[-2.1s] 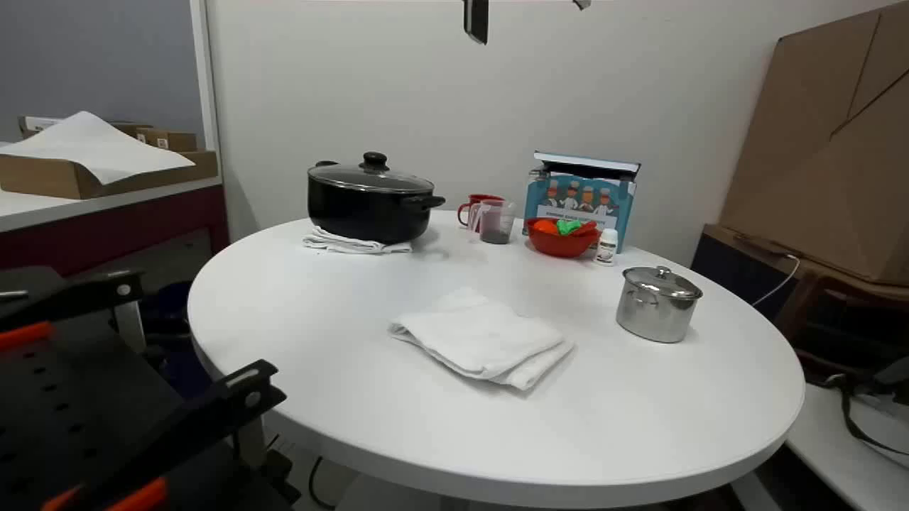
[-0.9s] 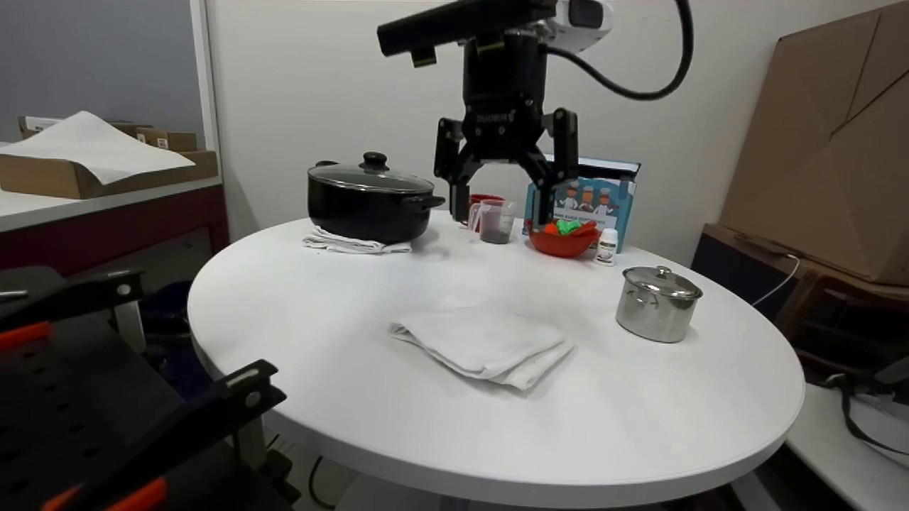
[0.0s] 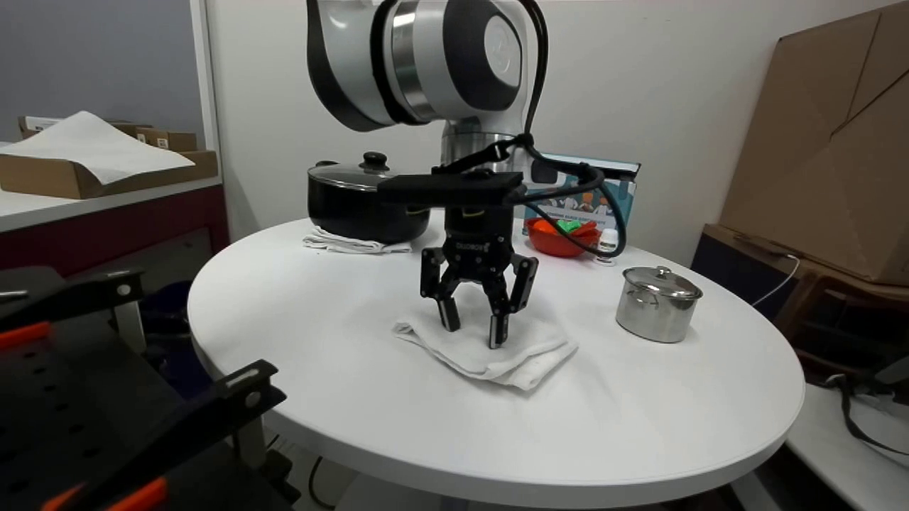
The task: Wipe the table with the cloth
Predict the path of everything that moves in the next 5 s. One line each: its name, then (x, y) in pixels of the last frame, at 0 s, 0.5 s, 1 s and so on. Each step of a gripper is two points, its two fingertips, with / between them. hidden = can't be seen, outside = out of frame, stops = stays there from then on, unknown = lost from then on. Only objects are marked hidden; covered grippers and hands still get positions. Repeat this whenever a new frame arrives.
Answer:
white cloth with red stripe: (486, 339) (485, 339) (469, 336) (384, 321) (289, 303) (313, 304) (471, 340) (662, 407) (682, 441) (556, 384) (418, 346)
gripper: (497, 345)/(455, 336) (487, 338)/(479, 336) (480, 337)/(473, 336) (396, 319)/(389, 319) (285, 303)/(277, 303) (304, 297)/(297, 297) (470, 325)/(463, 324) (658, 380)/(648, 376) (661, 434)/(650, 429) (543, 374)/(535, 373) (417, 345)/(409, 345)

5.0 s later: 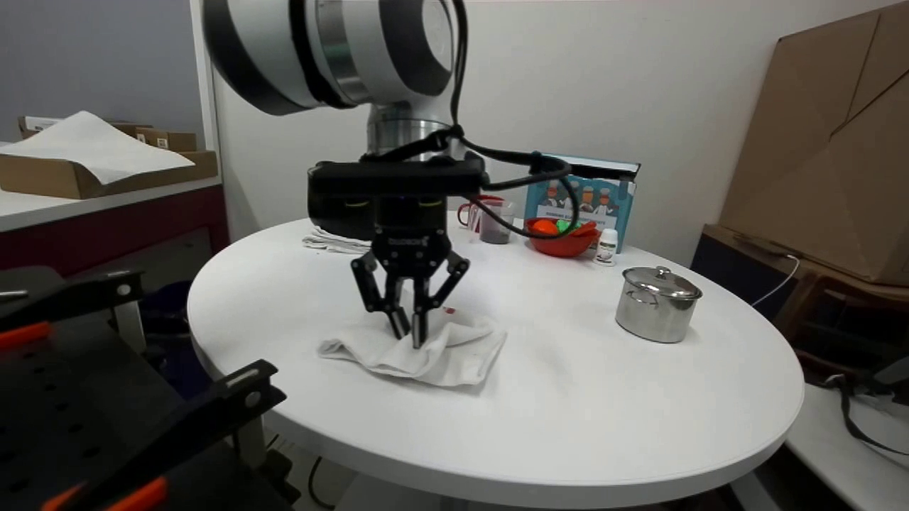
white cloth with red stripe: (418, 346) (280, 327) (266, 309) (336, 292) (388, 275) (475, 291) (510, 309) (512, 325) (514, 341) (418, 330) (287, 309)
small steel pot with lid: (658, 304) (658, 304) (658, 304) (658, 304) (658, 304) (658, 304) (668, 306) (684, 310) (700, 314) stops
gripper: (417, 345)/(409, 345) (283, 329)/(275, 329) (276, 312)/(268, 312) (344, 292)/(337, 293) (391, 277)/(385, 278) (470, 285)/(464, 286) (582, 331)/(575, 331) (606, 349)/(598, 348) (544, 347)/(536, 347) (431, 330)/(423, 331) (300, 311)/(292, 313)

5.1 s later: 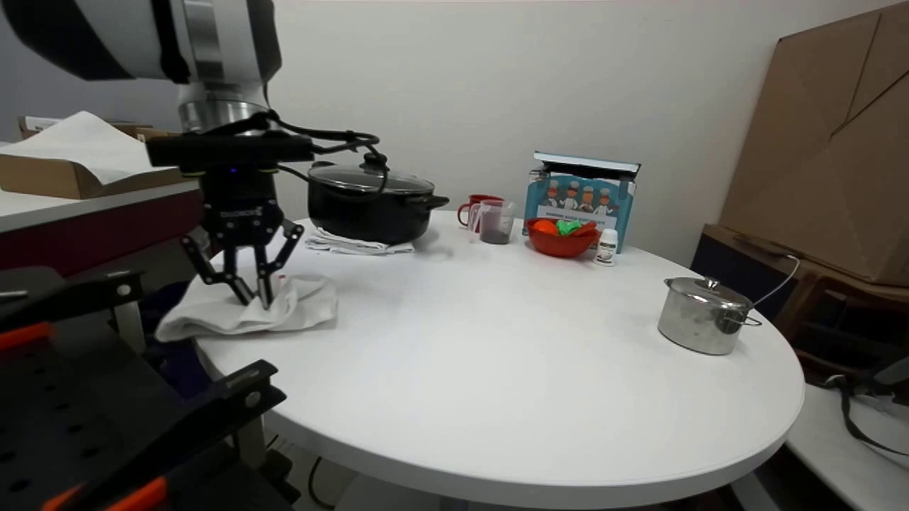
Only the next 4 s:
white cloth with red stripe: (251, 304) (187, 296) (182, 310) (182, 314) (184, 315) (279, 284) (390, 266) (481, 292) (481, 292)
gripper: (263, 307)/(255, 309) (168, 305)/(160, 307) (178, 324)/(170, 325) (177, 323)/(170, 322) (176, 321)/(170, 321) (213, 285)/(207, 284) (418, 191)/(413, 193) (560, 136)/(522, 148) (534, 159)/(470, 165)

